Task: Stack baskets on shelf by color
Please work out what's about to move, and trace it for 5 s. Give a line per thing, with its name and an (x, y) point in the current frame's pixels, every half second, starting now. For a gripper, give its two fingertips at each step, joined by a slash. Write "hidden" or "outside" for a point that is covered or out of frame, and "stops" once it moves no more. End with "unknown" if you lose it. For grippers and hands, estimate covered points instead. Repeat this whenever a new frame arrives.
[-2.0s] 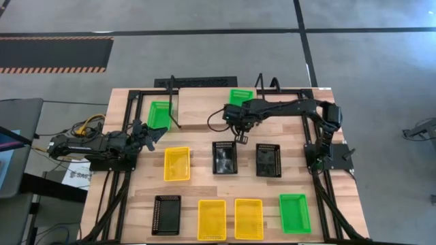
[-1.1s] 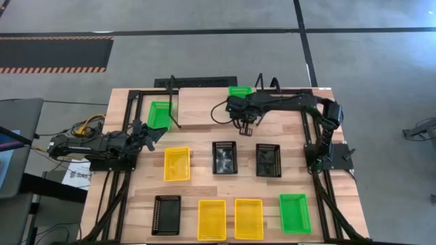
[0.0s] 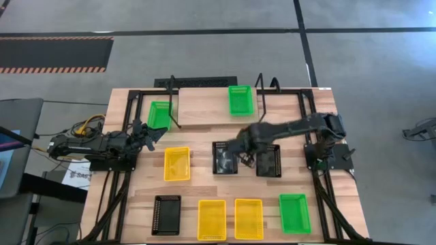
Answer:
green plastic basket: (295, 214) (295, 214) (295, 214) (299, 213) (300, 213) (300, 212) (300, 212) (302, 212) (292, 214) (287, 218) (274, 197)
robot's right gripper: (259, 147)/(259, 147) (279, 182)/(281, 181) (301, 206)/(310, 205) (298, 219)/(308, 218) (298, 222)/(308, 220) (309, 210)/(320, 208) (310, 211)/(321, 209) (310, 210)/(319, 209) (300, 215)/(308, 214) (296, 218)/(297, 218) (295, 196)/(295, 196)

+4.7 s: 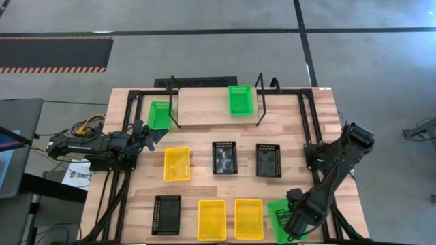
green plastic basket: (286, 220) (264, 179) (232, 127) (228, 89) (232, 83) (235, 86) (237, 91) (239, 95) (239, 97) (239, 99) (240, 101)
robot's right gripper: (298, 218)/(298, 218) (273, 173)/(273, 173) (240, 115)/(240, 115) (235, 85)/(235, 85) (238, 81)/(238, 81) (249, 91)/(249, 91) (246, 98)/(247, 98) (248, 96)/(248, 96) (247, 97)/(247, 97) (247, 99)/(247, 99) (249, 101)/(249, 101)

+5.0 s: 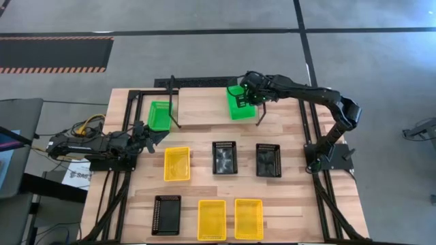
robot's left gripper: (169, 132)/(169, 132) (169, 132)/(169, 132) (169, 131)/(169, 131) (169, 131)/(169, 131) (169, 131)/(169, 131) (163, 123)/(163, 123) (146, 119)/(146, 119) (144, 126)/(145, 127) (146, 120)/(152, 119) (150, 114)/(157, 114) (149, 115)/(155, 116)
robot's right gripper: (249, 101)/(249, 101) (249, 101)/(249, 101) (248, 101)/(250, 100) (245, 98)/(247, 98) (244, 98)/(250, 96) (232, 88)/(239, 85) (228, 86)/(235, 82) (238, 76)/(244, 71) (256, 51)/(262, 45) (259, 53)/(265, 46) (259, 53)/(265, 47)

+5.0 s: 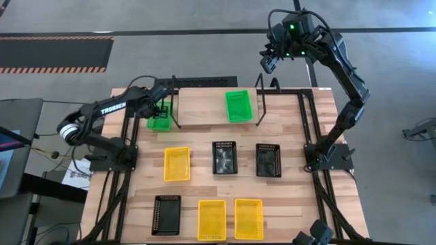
green plastic basket: (159, 116) (159, 116) (153, 107) (147, 97) (144, 88) (166, 80) (195, 76) (197, 79) (197, 75) (202, 74) (205, 76)
robot's left gripper: (148, 116)/(155, 116) (149, 115)/(155, 116) (151, 116)/(151, 116) (141, 112)/(141, 112) (131, 90)/(131, 90) (156, 77)/(156, 77) (184, 74)/(184, 74) (186, 77)/(186, 77) (182, 72)/(182, 72) (191, 73)/(191, 73) (193, 74)/(194, 74)
robot's right gripper: (259, 53)/(265, 47) (259, 53)/(265, 47) (259, 53)/(265, 47) (259, 54)/(265, 47) (258, 60)/(263, 55) (242, 76)/(245, 72) (235, 90)/(239, 87) (250, 94)/(254, 91) (284, 90)/(289, 88) (242, 85)/(244, 83) (214, 91)/(218, 87)

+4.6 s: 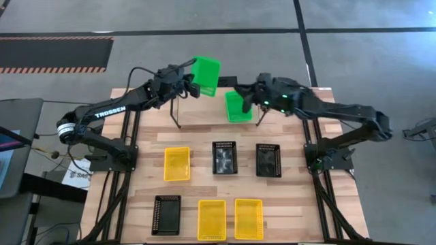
green plastic basket: (204, 76) (206, 76) (207, 75) (208, 74) (212, 75) (219, 79) (225, 82) (240, 94) (237, 102) stops
robot's left gripper: (193, 74)/(193, 74) (194, 73)/(194, 73) (195, 73)/(195, 73) (197, 75)/(197, 75) (200, 79)/(200, 79) (202, 78)/(207, 83) (167, 77)/(176, 84) (152, 85)/(162, 92) stops
robot's right gripper: (234, 86)/(236, 84) (211, 92)/(217, 86) (219, 84)/(226, 78) (212, 87)/(219, 81) (217, 76)/(218, 75) (217, 76)/(217, 76) (232, 79)/(232, 79) (247, 95)/(247, 95) (242, 106)/(242, 106) (246, 104)/(246, 104) (246, 107)/(246, 107)

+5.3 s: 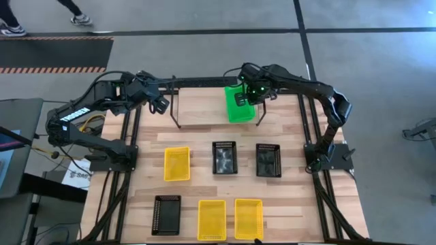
robot's right gripper: (248, 105)/(248, 105) (249, 109)/(249, 109) (246, 107)/(247, 107) (245, 107)/(248, 107) (237, 97)/(243, 95) (220, 112)/(220, 112) (222, 115)/(222, 115) (227, 104)/(227, 104) (231, 122)/(231, 122) (246, 132)/(246, 132) (250, 125)/(250, 125)

